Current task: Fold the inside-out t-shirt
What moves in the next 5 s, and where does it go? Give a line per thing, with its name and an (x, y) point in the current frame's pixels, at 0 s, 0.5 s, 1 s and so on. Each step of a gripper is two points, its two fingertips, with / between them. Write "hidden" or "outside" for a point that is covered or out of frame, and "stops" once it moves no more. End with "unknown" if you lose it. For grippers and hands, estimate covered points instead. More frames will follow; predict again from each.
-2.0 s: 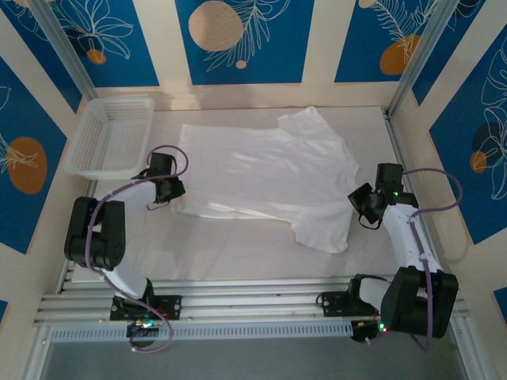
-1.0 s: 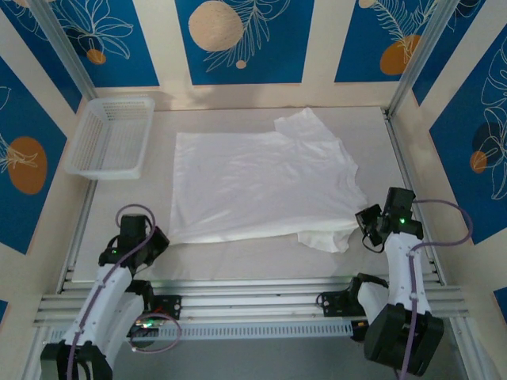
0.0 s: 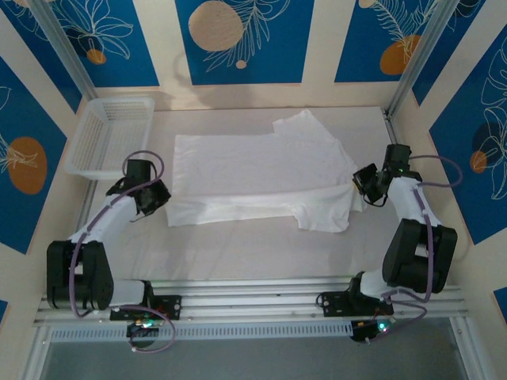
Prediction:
white t-shirt: (269, 174) (269, 173) (269, 173) (269, 173) (268, 171) (267, 171) (265, 180) (261, 203) stops
robot's left gripper: (163, 198)/(163, 198) (162, 198)/(174, 190) (173, 190)/(189, 184) (178, 199)/(194, 194) (179, 204)/(196, 199) (191, 195)/(191, 195) (185, 212)/(185, 212) (170, 226)/(181, 220) (168, 186)/(190, 183) (171, 185)/(192, 183) (163, 166)/(181, 162)
robot's right gripper: (355, 183)/(355, 183) (349, 176)/(356, 186) (345, 212)/(353, 224) (333, 200)/(333, 200) (329, 133)/(338, 143) (337, 192)/(337, 192) (336, 209)/(336, 209) (329, 190)/(338, 199) (323, 149)/(336, 150) (319, 162)/(331, 162) (326, 156)/(326, 156)

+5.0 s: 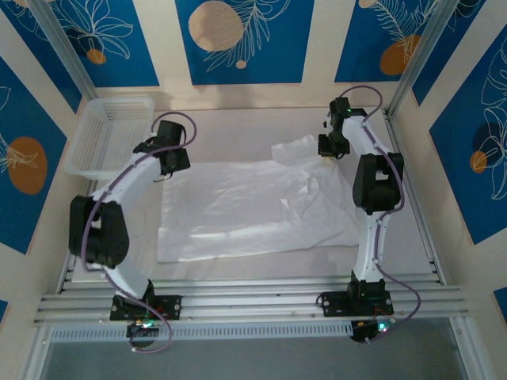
white t-shirt: (261, 203) (262, 203) (263, 204) (264, 204) (264, 204) (266, 214) (267, 218) (266, 220) stops
robot's left gripper: (162, 166)/(180, 161) (161, 164)/(176, 161) (164, 167)/(176, 163) (171, 166)/(172, 166) (167, 164)/(167, 164) (162, 187)/(162, 187) (159, 196)/(159, 196) (161, 206)/(173, 200) (174, 201)/(187, 196) stops
robot's right gripper: (326, 155)/(326, 155) (327, 157)/(327, 157) (327, 158)/(327, 158) (333, 158)/(333, 158) (332, 161)/(332, 161) (343, 174)/(343, 174) (346, 190)/(346, 190) (341, 182)/(351, 189) (318, 169)/(329, 174) (328, 167)/(328, 167) (339, 212)/(350, 222)

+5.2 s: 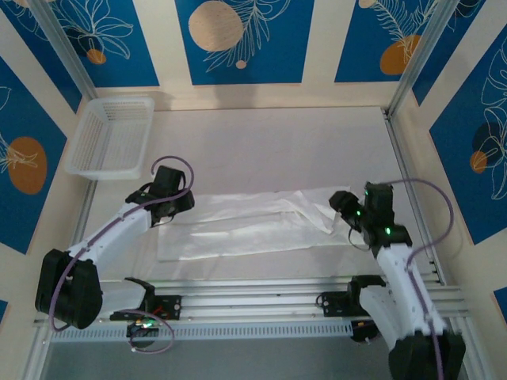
white t-shirt: (264, 222) (264, 222) (264, 222) (264, 222) (263, 218) (262, 211) (237, 205) (228, 203) stops
robot's left gripper: (175, 203)/(188, 199) (208, 198)/(226, 198) (210, 199)/(229, 200) (213, 202)/(230, 203) (207, 204)/(207, 204) (226, 176)/(226, 176) (250, 142)/(250, 142) (219, 142)/(234, 139) (197, 224)/(212, 221) (196, 253)/(209, 248) (205, 254)/(213, 249)
robot's right gripper: (334, 198)/(345, 208) (291, 190)/(305, 195) (296, 196)/(296, 196) (304, 215)/(312, 219) (325, 210)/(325, 210) (322, 213)/(322, 213) (261, 241)/(261, 242) (257, 228)/(269, 230) (264, 247)/(276, 248) (260, 250)/(260, 250) (259, 250)/(259, 250)

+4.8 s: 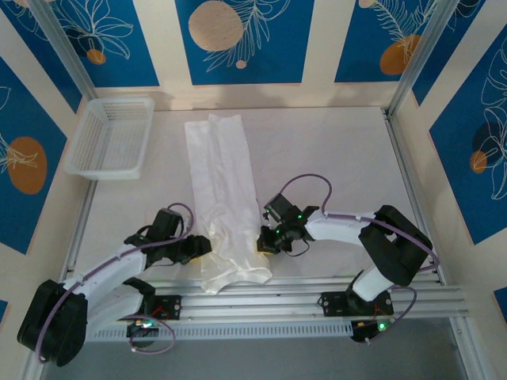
white t-shirt: (227, 203) (227, 203) (227, 203) (227, 202) (225, 192) (223, 178) (221, 164) (221, 161) (233, 177) (250, 198) (254, 204)
robot's left gripper: (202, 254)/(211, 250) (198, 255)/(209, 249) (207, 254)/(210, 253) (204, 255)/(204, 255) (201, 218)/(201, 218) (188, 149)/(194, 146) (182, 168)/(194, 163) (195, 190)/(199, 188) (206, 215)/(206, 215) (211, 234)/(218, 232) (221, 218)/(230, 216)
robot's right gripper: (259, 250)/(259, 250) (260, 249)/(260, 249) (260, 250)/(260, 250) (263, 252)/(263, 252) (261, 216)/(261, 216) (243, 133)/(250, 134) (253, 172)/(266, 172) (249, 186)/(254, 187) (261, 206)/(261, 206) (284, 237)/(291, 239) (284, 189)/(294, 194)

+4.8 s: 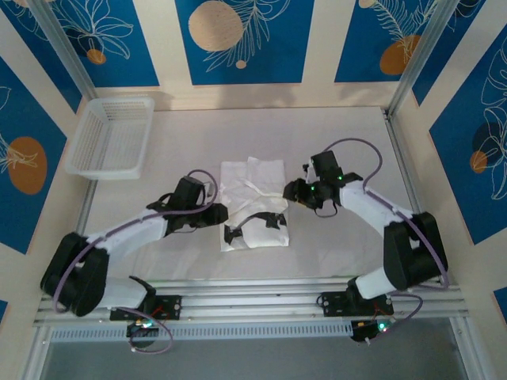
white t-shirt: (254, 204) (254, 204) (254, 204) (254, 204) (254, 204) (254, 204) (254, 204) (254, 204) (254, 205) (253, 206) (241, 157)
robot's left gripper: (218, 217)/(226, 215) (225, 215)/(233, 213) (232, 205)/(232, 205) (220, 163)/(228, 157) (223, 161)/(223, 161) (211, 171)/(221, 167) (210, 166)/(223, 162) (214, 170)/(226, 166) (224, 167)/(235, 164) (232, 165)/(232, 165) (216, 116)/(216, 116)
robot's right gripper: (286, 196)/(296, 200) (277, 193)/(283, 195) (278, 190)/(278, 190) (282, 161)/(288, 166) (275, 182)/(275, 182) (275, 158)/(281, 163) (274, 160)/(288, 164) (277, 166)/(278, 166) (278, 167)/(278, 167) (277, 168)/(277, 168) (274, 115)/(274, 115)

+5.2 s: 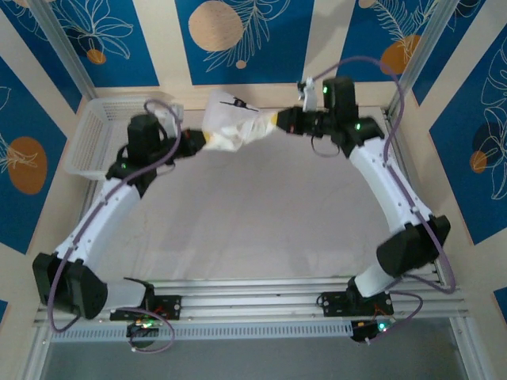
white t-shirt: (234, 124) (234, 163) (234, 201) (233, 202) (233, 203) (251, 197) (310, 184) (358, 175) (358, 170) (360, 143) (361, 123)
robot's left gripper: (208, 136)/(208, 136) (210, 218)/(210, 218) (196, 190)/(196, 190) (196, 181)/(208, 179) (195, 173)/(215, 170) (203, 210)/(216, 205) (311, 184)/(323, 183) (285, 180)/(304, 180) (227, 193)/(247, 195) (221, 190)/(241, 193) (218, 189)/(239, 192)
robot's right gripper: (274, 120)/(274, 120) (279, 215)/(280, 215) (265, 177)/(266, 177) (261, 173)/(270, 177) (240, 187)/(251, 189) (259, 190)/(269, 194) (323, 197)/(330, 207) (345, 194)/(351, 207) (351, 177)/(354, 183) (350, 149)/(354, 154) (349, 127)/(355, 132)

